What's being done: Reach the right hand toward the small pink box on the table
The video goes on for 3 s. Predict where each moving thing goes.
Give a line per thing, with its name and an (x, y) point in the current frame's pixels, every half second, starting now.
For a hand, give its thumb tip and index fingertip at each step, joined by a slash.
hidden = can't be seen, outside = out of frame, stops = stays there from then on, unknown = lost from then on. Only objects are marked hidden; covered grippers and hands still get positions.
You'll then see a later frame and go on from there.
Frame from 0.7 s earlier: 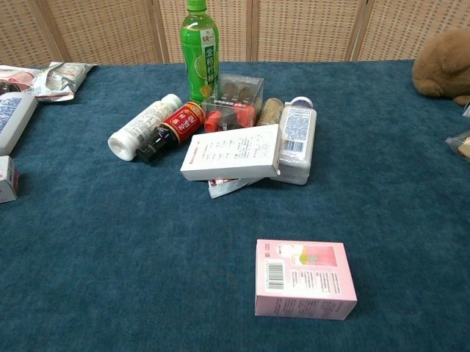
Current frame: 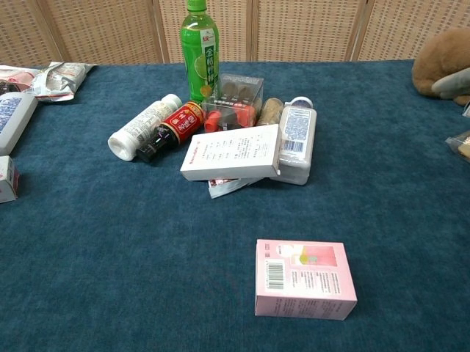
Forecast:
small pink box: (304, 279) (304, 279) (304, 279) (304, 279) (310, 240) (325, 142) (336, 64)
robot hand: (469, 191)/(433, 88) (427, 265)/(342, 157) (380, 310)/(296, 199) (348, 324)/(272, 217) (341, 282)/(276, 184) (353, 184)/(309, 91) (363, 105)/(335, 16)

